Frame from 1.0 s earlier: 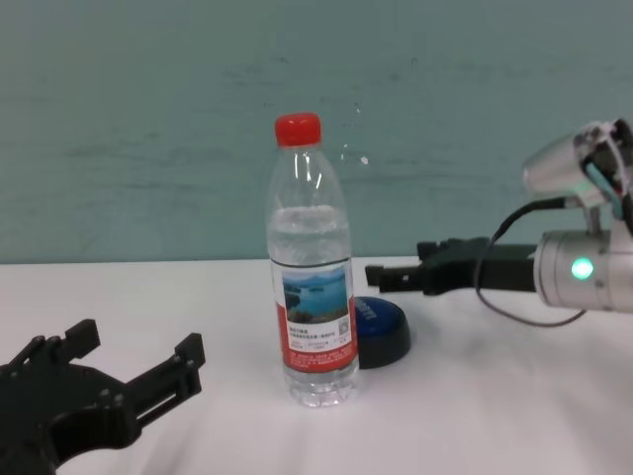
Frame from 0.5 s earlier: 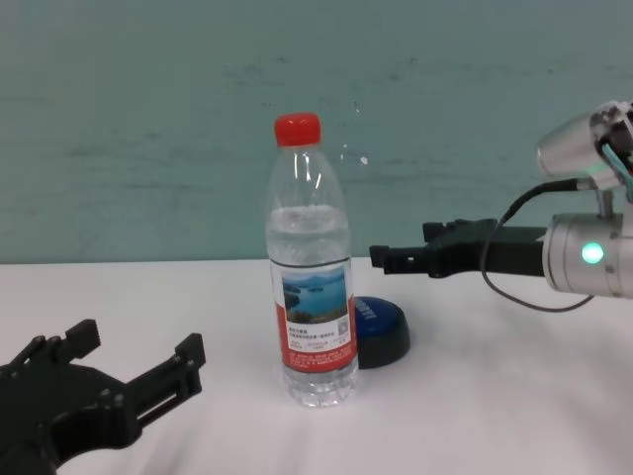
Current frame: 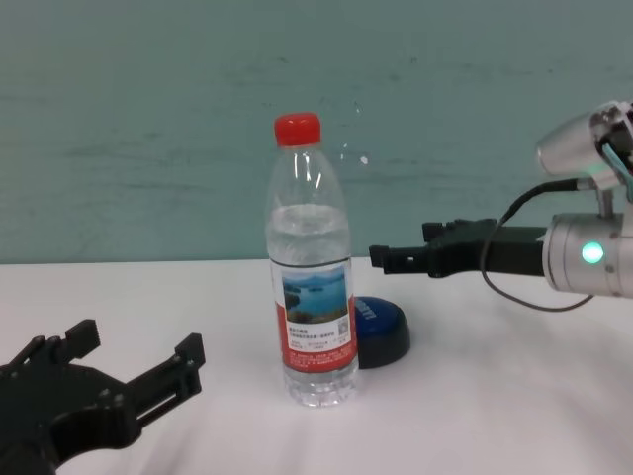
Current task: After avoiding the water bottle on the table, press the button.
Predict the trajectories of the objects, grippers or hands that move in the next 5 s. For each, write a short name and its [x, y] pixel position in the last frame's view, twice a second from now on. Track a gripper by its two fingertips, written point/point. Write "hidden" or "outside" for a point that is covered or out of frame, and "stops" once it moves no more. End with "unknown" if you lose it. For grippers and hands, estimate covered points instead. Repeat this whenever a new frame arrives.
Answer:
robot's right gripper: [367, 233]/[418, 213] [389, 208]/[442, 189] [426, 185]/[481, 163] [484, 165]/[543, 144] [538, 159]/[602, 140] [551, 176]/[618, 159] [547, 196]/[615, 179] [535, 209]/[603, 189] [502, 216]/[568, 190] [435, 254]/[500, 220] [447, 275]/[516, 247]

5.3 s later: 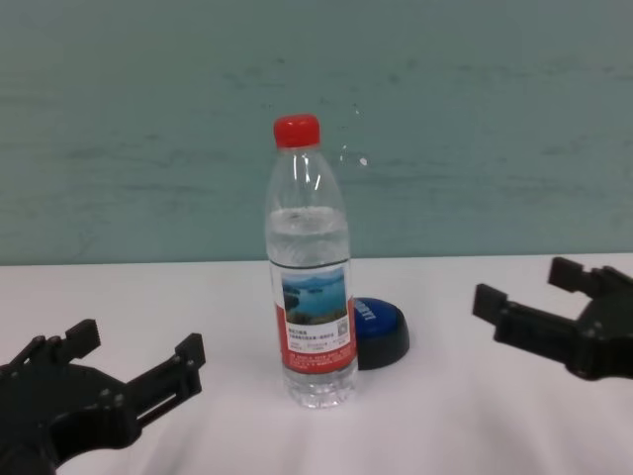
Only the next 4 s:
robot's right gripper: [474, 277]/[545, 253] [501, 283]/[579, 265] [491, 303]/[571, 287] [481, 320]/[561, 306] [495, 304]/[575, 296] [503, 293]/[583, 286] [507, 290]/[588, 282] stops

